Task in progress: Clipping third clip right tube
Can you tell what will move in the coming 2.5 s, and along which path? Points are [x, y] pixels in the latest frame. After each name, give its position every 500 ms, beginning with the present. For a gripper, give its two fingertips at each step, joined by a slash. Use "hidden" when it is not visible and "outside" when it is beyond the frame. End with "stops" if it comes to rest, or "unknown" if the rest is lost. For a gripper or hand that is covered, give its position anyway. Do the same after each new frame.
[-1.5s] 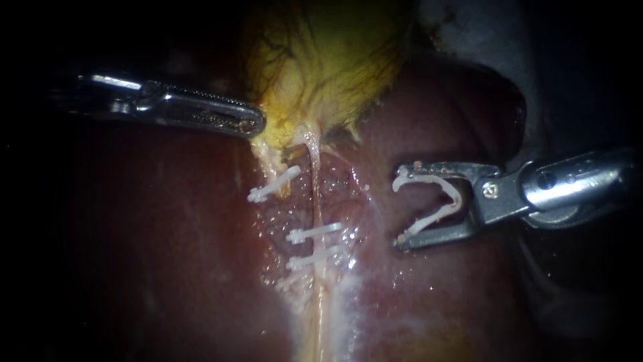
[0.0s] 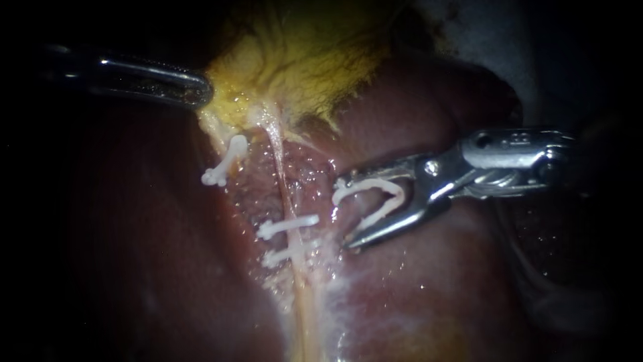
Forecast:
white surgical clip: [372, 206] [342, 192] [313, 178] [296, 173] [287, 174] [278, 175]
right gripper: [336, 183]/[345, 246] [308, 175]/[315, 227] [279, 166]/[286, 207] [262, 166]/[267, 199] [252, 172]/[255, 199] [242, 177]/[243, 199]

